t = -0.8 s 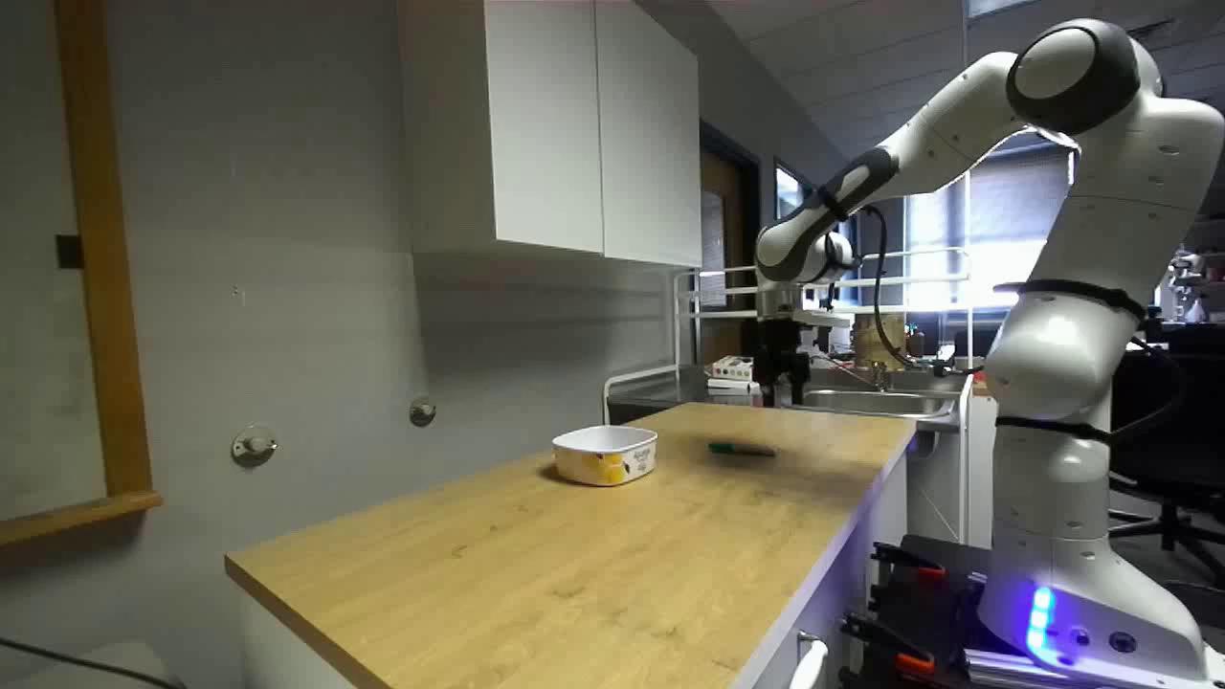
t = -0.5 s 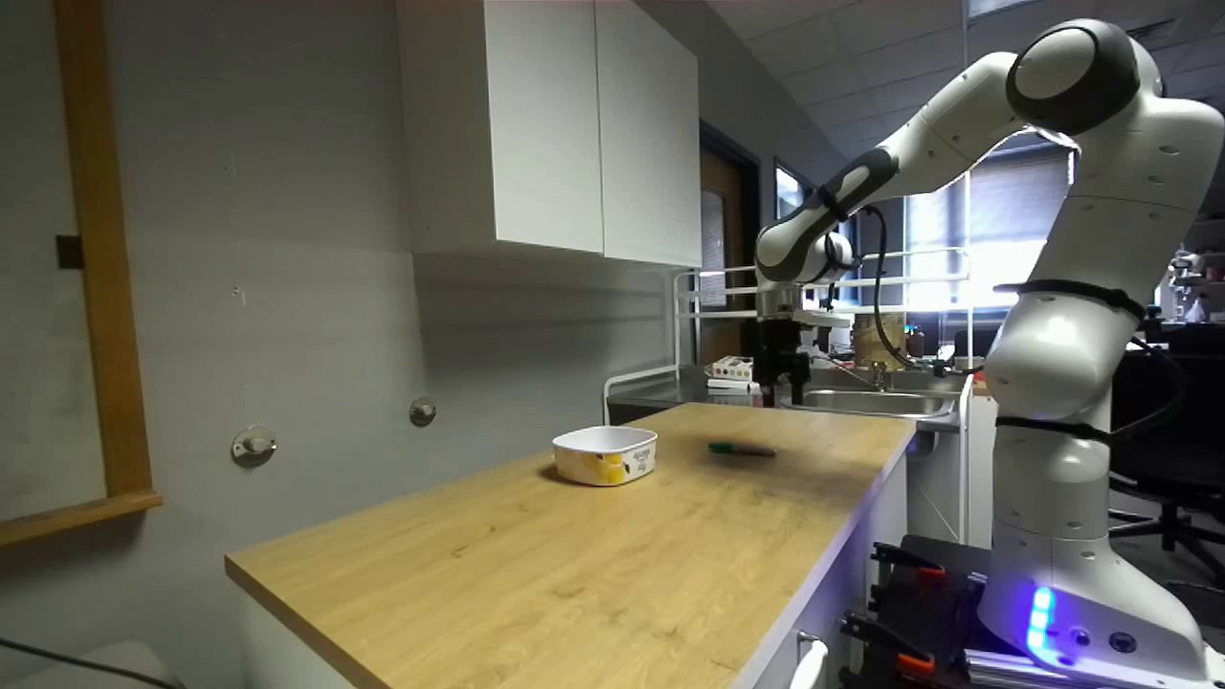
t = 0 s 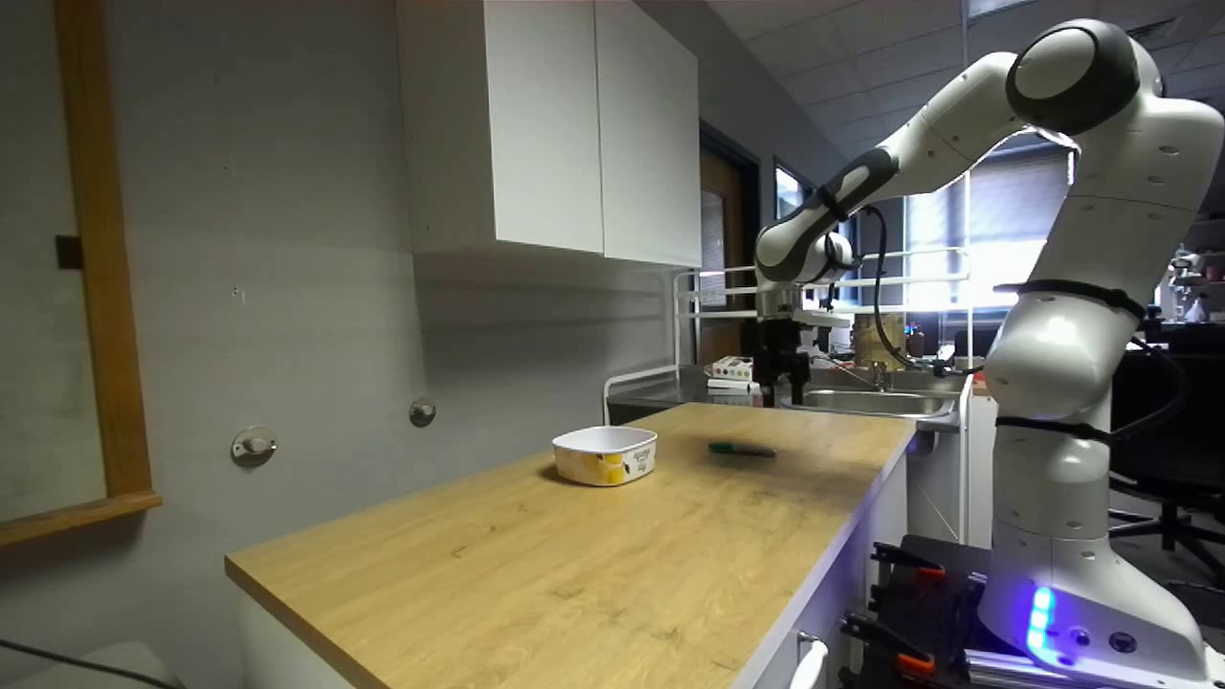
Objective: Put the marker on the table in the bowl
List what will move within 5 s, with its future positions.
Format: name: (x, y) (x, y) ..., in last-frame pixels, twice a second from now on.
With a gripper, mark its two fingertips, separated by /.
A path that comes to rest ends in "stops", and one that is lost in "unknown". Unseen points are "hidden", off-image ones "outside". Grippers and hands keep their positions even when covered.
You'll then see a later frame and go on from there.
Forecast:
marker with green cap: (741, 450) (741, 450) (741, 450) (741, 450) (741, 450) (741, 448) (741, 446) (742, 442) (741, 439) (730, 417) (710, 403)
gripper: (797, 404)/(770, 407) (792, 401)/(768, 406) (782, 409)/(764, 422) (778, 433)/(760, 448) (769, 434)/(750, 448) (767, 435)/(748, 449) (765, 441)/(750, 452) (758, 444)/(754, 448) (757, 443)/(753, 446) (744, 421)/(740, 424) (726, 403)/(722, 405)

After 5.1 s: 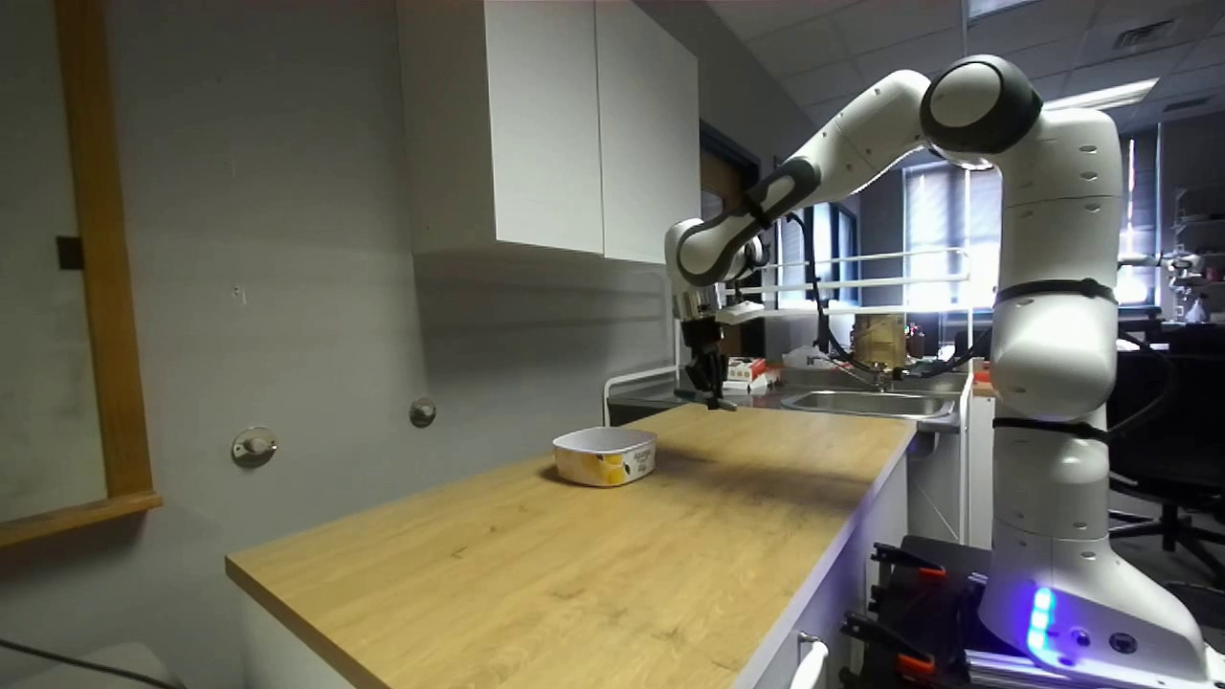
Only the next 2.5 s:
marker with green cap: (704, 400) (683, 411) (663, 414) (645, 407) (632, 415) (622, 425)
gripper: (717, 404)/(713, 406) (691, 418)/(687, 421) (675, 414)/(671, 417) (659, 407)/(656, 411) (639, 415)/(635, 419) (636, 428)/(632, 432)

